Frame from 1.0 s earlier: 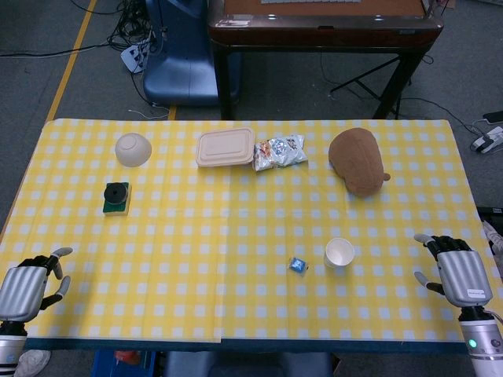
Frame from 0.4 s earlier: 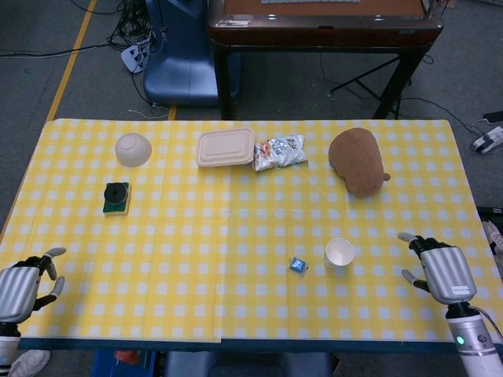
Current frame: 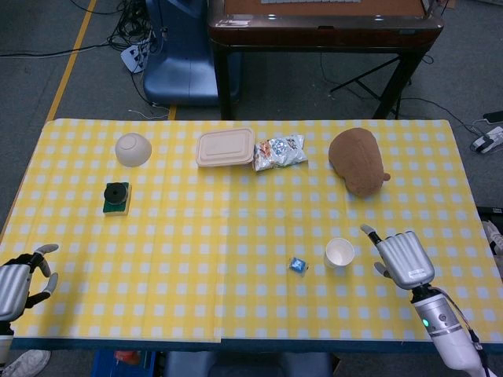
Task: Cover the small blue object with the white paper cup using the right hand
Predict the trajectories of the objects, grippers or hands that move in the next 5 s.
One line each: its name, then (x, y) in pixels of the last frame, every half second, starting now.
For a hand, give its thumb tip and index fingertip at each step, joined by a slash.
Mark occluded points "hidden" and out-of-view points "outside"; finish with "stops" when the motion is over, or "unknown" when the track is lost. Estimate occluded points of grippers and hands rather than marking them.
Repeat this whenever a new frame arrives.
white paper cup: (339, 254) (339, 254) (339, 254) (339, 254) (336, 249) (327, 239) (310, 235) (302, 231) (303, 223) stops
left robot hand: (56, 274)/(57, 247) (51, 273)/(52, 244) (50, 273)/(51, 244) (49, 272)/(50, 244) (50, 272)/(51, 245) (52, 273)/(53, 246) (51, 273)/(52, 246) (50, 273)/(51, 246) (50, 273)/(51, 246) (50, 273)/(51, 245) (44, 271)/(44, 243)
right robot hand: (375, 264)/(362, 226) (347, 265)/(328, 232) (340, 265)/(325, 236) (337, 264)/(324, 240) (338, 261)/(331, 238) (332, 251)/(329, 228) (317, 244)/(315, 223) (309, 243)/(303, 214) (314, 238)/(300, 199) (325, 232)/(303, 196) (303, 235)/(283, 207)

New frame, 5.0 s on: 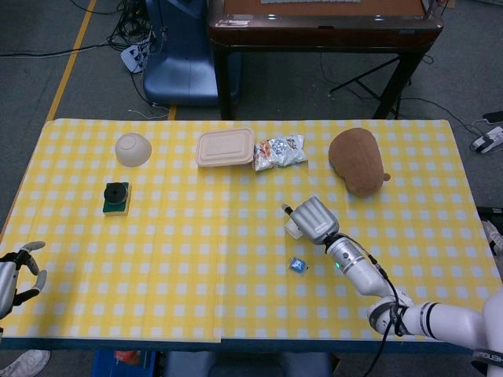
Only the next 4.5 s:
white paper cup: (303, 221) (303, 221) (302, 223) (292, 234) (293, 254) (299, 265) stops
right robot hand: (303, 235)/(283, 207) (303, 234)/(283, 214) (302, 235)/(285, 218) (294, 247)/(285, 226) (296, 269)/(289, 243) (302, 276)/(294, 254) (304, 279)/(293, 255) (303, 279)/(286, 247) (312, 276)/(293, 241) (348, 269)/(334, 238)

